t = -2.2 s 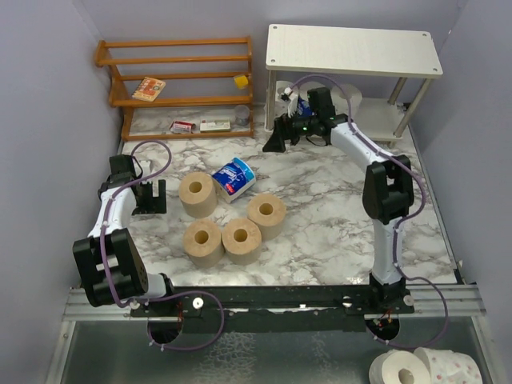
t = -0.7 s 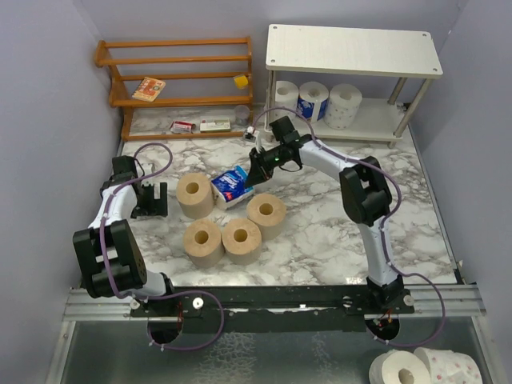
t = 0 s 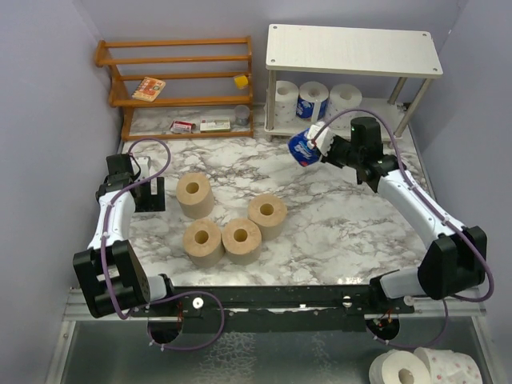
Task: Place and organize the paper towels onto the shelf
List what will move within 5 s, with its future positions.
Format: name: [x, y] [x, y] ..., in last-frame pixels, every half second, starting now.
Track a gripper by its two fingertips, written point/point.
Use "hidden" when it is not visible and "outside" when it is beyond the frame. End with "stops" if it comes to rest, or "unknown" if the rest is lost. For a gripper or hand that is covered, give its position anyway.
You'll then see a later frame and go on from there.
blue-wrapped paper roll: [307, 147] [357, 122] [376, 115] [384, 108] stops
robot's left gripper: [134, 209]/[162, 208] [133, 209]/[162, 208] [134, 211]/[162, 209] [134, 211]/[162, 209] [134, 211]/[162, 209] [133, 210]/[162, 209] [132, 209]/[160, 208] [113, 202]/[144, 198] [123, 203]/[152, 201] [127, 165]/[157, 166] [144, 149]/[170, 159]
robot's right gripper: [322, 151]/[323, 147] [367, 124]/[369, 120] [377, 123]/[379, 119] [384, 114]/[386, 109] [388, 112]/[389, 107] [386, 118]/[391, 108] [378, 129]/[391, 102] [347, 192]/[368, 164] [343, 213]/[362, 187] [341, 217]/[358, 192] [344, 214]/[363, 191]

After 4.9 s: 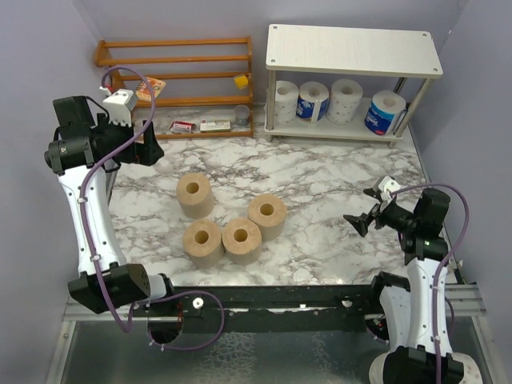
brown paper roll: [195, 195] [195, 195] [195, 195] [195, 195] [195, 195] [196, 195] [200, 195] [204, 175] [209, 141] [228, 109] [247, 77]
robot's left gripper: [135, 146]/[164, 152] [165, 182]/[187, 189] [163, 192]/[178, 189] [170, 198]/[179, 192] [171, 196]/[179, 190] [176, 190]/[180, 188] [187, 188]/[187, 188] [187, 173]/[187, 173] [192, 135]/[192, 135] [208, 100]/[208, 100] [221, 65]/[221, 64]
robot's right gripper: [344, 214]/[364, 191] [344, 214]/[363, 191] [345, 214]/[365, 191] [348, 213]/[368, 191] [348, 212]/[369, 191] [349, 212]/[369, 191] [349, 212]/[369, 191] [349, 212]/[369, 191] [350, 212]/[371, 191] [350, 212]/[371, 191] [354, 211]/[375, 191]

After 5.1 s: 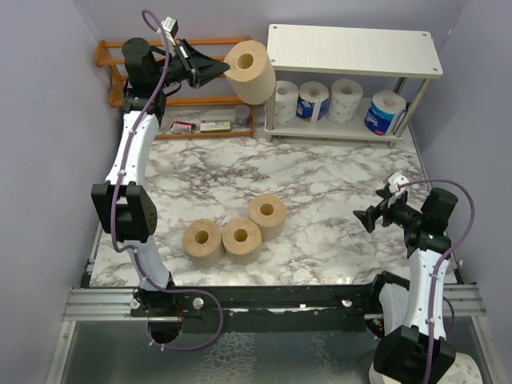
brown paper roll: [250, 72] [268, 52] [271, 38] [287, 31] [300, 35] [296, 49] [279, 106] [260, 180] [259, 185] stops
robot's left gripper: [227, 64]/[227, 64] [240, 38]/[240, 38] [250, 34]/[250, 34] [265, 28]/[265, 28] [280, 38]/[281, 37] [273, 32]/[284, 23] [270, 29]/[282, 21] [199, 66]/[211, 57] [205, 134]/[224, 148] [220, 185]/[233, 186] [225, 179]/[240, 168]
robot's right gripper: [354, 210]/[376, 191] [358, 210]/[380, 192] [360, 209]/[383, 192] [360, 209]/[383, 192] [360, 209]/[383, 192] [360, 209]/[383, 192] [360, 209]/[383, 192] [360, 209]/[383, 191] [361, 209]/[385, 192] [365, 208]/[390, 193] [367, 208]/[392, 193]

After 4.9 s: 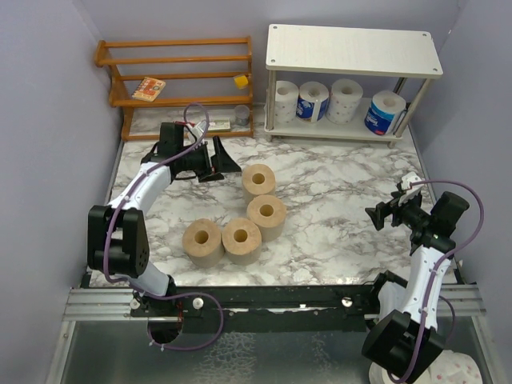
brown paper roll: [259, 185] [259, 185] [259, 185] [264, 177] [268, 160] [274, 122] [282, 82] [284, 57] [288, 40] [293, 84] [279, 168]
robot's left gripper: [225, 177]/[240, 169] [228, 197]/[239, 182] [242, 190]/[254, 178] [252, 183]/[257, 178] [253, 168]/[258, 164] [258, 132]/[263, 128] [265, 92]/[269, 86] [266, 67]/[269, 61] [270, 51]/[273, 45] [281, 40]/[285, 35] [285, 40]/[285, 40]

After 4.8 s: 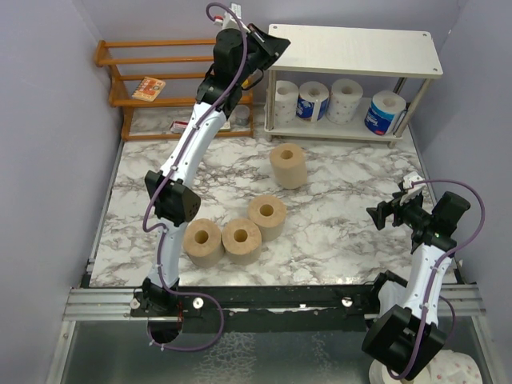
brown paper roll: [288, 166] [265, 171] [261, 172] [262, 172] [262, 172] [261, 172] [255, 169] [257, 164] [270, 154] [290, 156] [367, 117]
robot's left gripper: [285, 41]/[285, 41] [252, 99]/[269, 93] [161, 132]/[183, 129] [142, 167]/[166, 166] [147, 199]/[168, 199] [154, 203]/[172, 202] [157, 205]/[174, 205] stops
robot's right gripper: [368, 208]/[393, 194] [368, 208]/[393, 194] [406, 147]/[441, 136] [310, 189]/[326, 169] [292, 164]/[304, 148] [275, 176]/[284, 159] [265, 174]/[266, 171] [270, 171]/[271, 169] [296, 149]/[297, 150] [306, 158]/[307, 159] [376, 127]/[375, 129]

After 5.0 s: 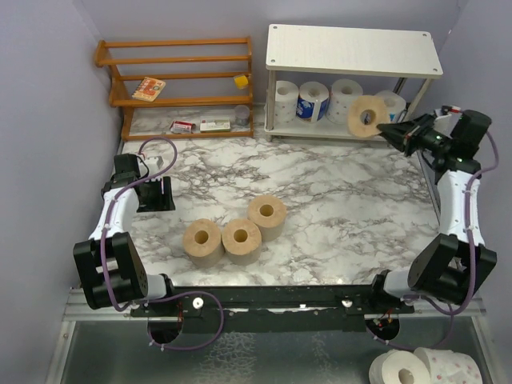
brown paper roll: [368, 117] [413, 79] [450, 45] [445, 33] [431, 33] [433, 29] stops
robot's left gripper: [158, 209]/[174, 208] [154, 209]/[169, 208] [147, 213]/[161, 210] stops
robot's right gripper: [377, 127]/[377, 129] [427, 90]/[426, 93] [460, 52]/[458, 54] [448, 50]/[447, 52] [434, 46]/[432, 48] [447, 27]/[430, 49] [405, 55]/[414, 48] [334, 127]/[339, 117] [272, 210]/[283, 187] [277, 205]/[285, 190] [272, 201]/[273, 200]

